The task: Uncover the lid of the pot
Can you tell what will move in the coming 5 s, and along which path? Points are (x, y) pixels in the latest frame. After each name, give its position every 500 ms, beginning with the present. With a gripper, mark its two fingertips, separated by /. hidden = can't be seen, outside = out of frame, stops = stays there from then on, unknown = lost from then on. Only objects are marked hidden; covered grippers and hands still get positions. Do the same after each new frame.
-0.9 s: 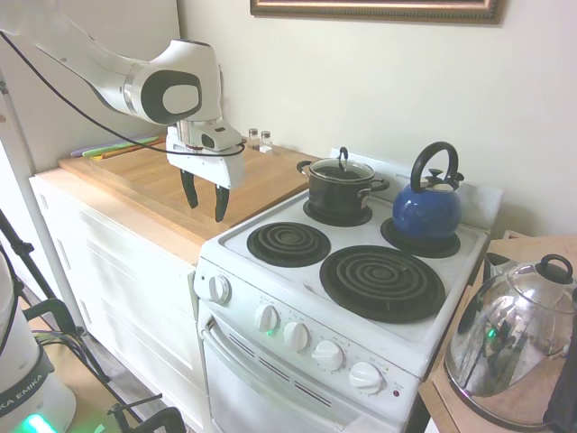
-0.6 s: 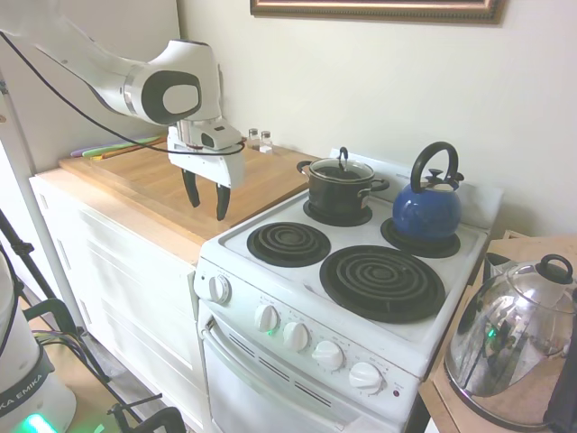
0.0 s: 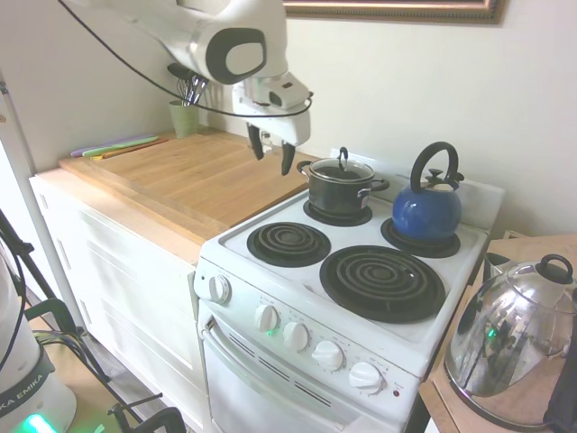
glass pot lid with loop handle: (342, 168) (342, 168) (342, 168) (342, 168) (342, 168) (341, 169) (340, 168) (321, 155) (295, 137) (269, 119) (227, 163)
gripper: (289, 168)/(265, 154) (333, 139)/(305, 128) (350, 141)/(320, 133) (357, 148)/(327, 140) (353, 151)/(335, 146) (345, 153)/(339, 151) (342, 152)/(341, 151) (350, 141)/(350, 141) (336, 110)/(336, 110) (267, 99)/(267, 99) (223, 144)/(223, 144)

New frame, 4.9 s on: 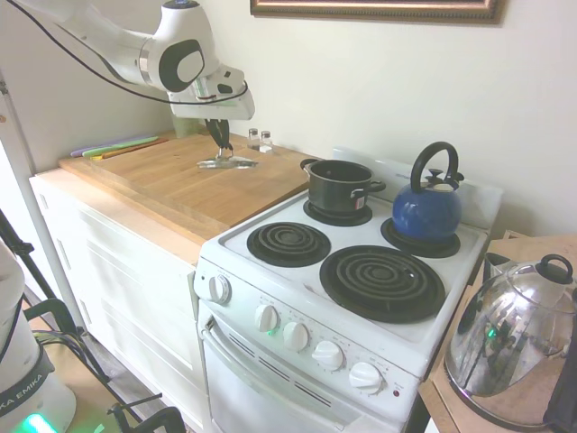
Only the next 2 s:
glass pot lid with loop handle: (227, 161) (223, 170) (225, 178) (228, 181) (231, 182)
gripper: (224, 143)/(224, 143) (219, 153)/(219, 153) (221, 159)/(221, 159) (225, 163)/(225, 163) (227, 165)/(227, 165)

